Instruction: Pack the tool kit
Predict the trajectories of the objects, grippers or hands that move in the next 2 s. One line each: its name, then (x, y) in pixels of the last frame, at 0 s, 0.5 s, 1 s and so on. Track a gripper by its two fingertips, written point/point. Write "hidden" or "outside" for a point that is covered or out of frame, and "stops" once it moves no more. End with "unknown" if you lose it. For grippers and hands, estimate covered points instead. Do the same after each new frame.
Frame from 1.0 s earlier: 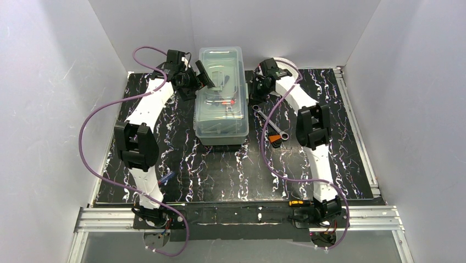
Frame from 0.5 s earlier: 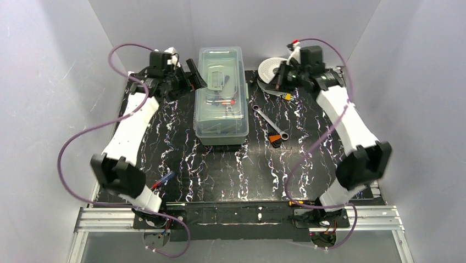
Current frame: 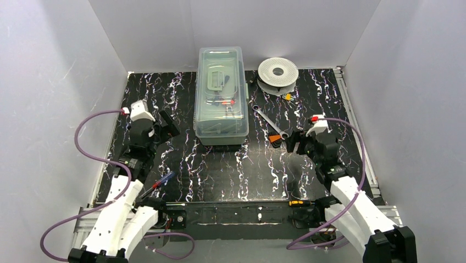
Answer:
robot's left gripper: (155, 130)/(176, 121) (152, 134)/(174, 129) (151, 133)/(171, 130) (154, 134)/(174, 131) (157, 132)/(177, 130)
robot's right gripper: (286, 137)/(302, 136) (300, 137)/(316, 137) (306, 132)/(322, 133) (306, 127)/(324, 128) (306, 127)/(324, 128)

